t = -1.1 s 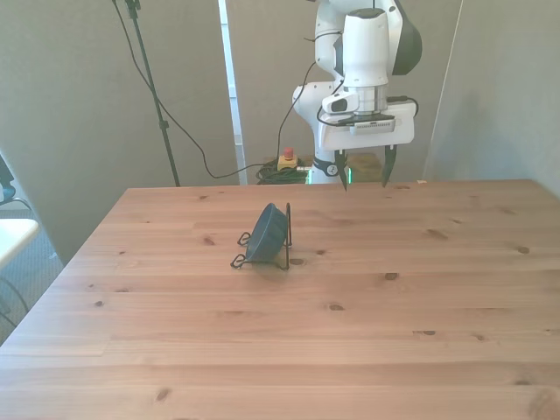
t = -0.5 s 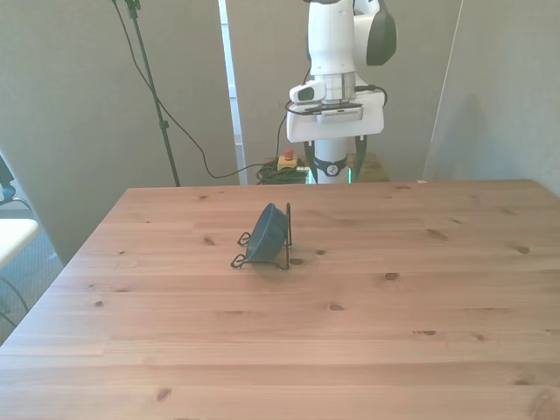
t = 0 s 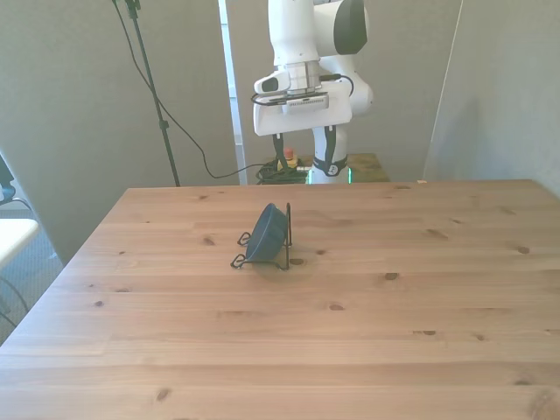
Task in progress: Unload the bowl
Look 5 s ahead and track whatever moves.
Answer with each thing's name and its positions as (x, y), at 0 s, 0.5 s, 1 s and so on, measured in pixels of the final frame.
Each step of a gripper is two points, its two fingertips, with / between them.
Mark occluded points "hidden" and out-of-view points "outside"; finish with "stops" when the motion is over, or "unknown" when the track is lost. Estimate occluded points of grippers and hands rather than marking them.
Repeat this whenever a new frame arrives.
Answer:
blue bowl: (267, 234) (267, 234) (267, 234) (267, 234) (267, 234) (267, 234) (267, 234) (267, 229) (254, 217) (267, 191) (322, 173)
gripper: (288, 175)/(324, 169) (257, 176)/(294, 168) (252, 199)/(288, 185) (262, 218)/(296, 200) (270, 226)/(302, 207) (277, 227)/(301, 211) (281, 222)/(292, 215) (284, 215)/(285, 214) (272, 203)/(272, 203) (285, 177)/(285, 177) (336, 158)/(336, 158)

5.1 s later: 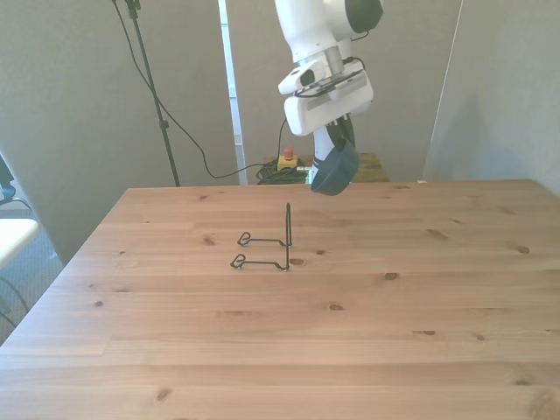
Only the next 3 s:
blue bowl: (335, 170) (343, 197) (343, 213) (346, 218) stops
gripper: (348, 159)/(348, 159) (360, 185)/(360, 185) (361, 207)/(361, 207) (367, 213)/(367, 213) (361, 214)/(372, 212) (350, 205)/(376, 203) (345, 178)/(379, 178)

